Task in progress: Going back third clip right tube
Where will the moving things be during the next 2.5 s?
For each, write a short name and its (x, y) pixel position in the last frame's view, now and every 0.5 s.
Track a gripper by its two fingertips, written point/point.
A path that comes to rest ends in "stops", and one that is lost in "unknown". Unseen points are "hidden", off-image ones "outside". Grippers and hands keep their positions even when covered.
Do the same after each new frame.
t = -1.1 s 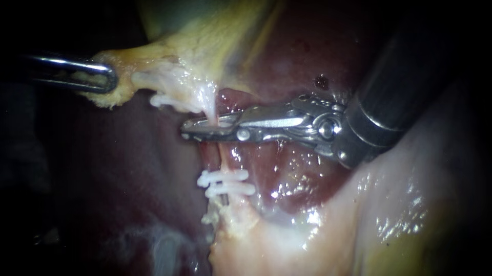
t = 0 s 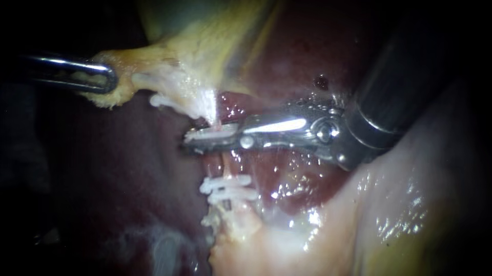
white surgical clip: (209, 135) (213, 134) (224, 128) (211, 133) (211, 133) (234, 138)
yellow-green gallbladder: (196, 48) (196, 48) (196, 48) (196, 48) (196, 48) (213, 52)
left gripper: (117, 77)/(114, 85) (117, 77)/(114, 85) (116, 77)/(113, 85) (115, 77)/(112, 85) (117, 78)/(114, 86) (151, 87)/(147, 94)
right gripper: (187, 133)/(184, 146) (203, 127)/(192, 161) (237, 118)/(228, 162) (282, 117)/(281, 163) (293, 122)/(294, 169) (294, 124)/(295, 172)

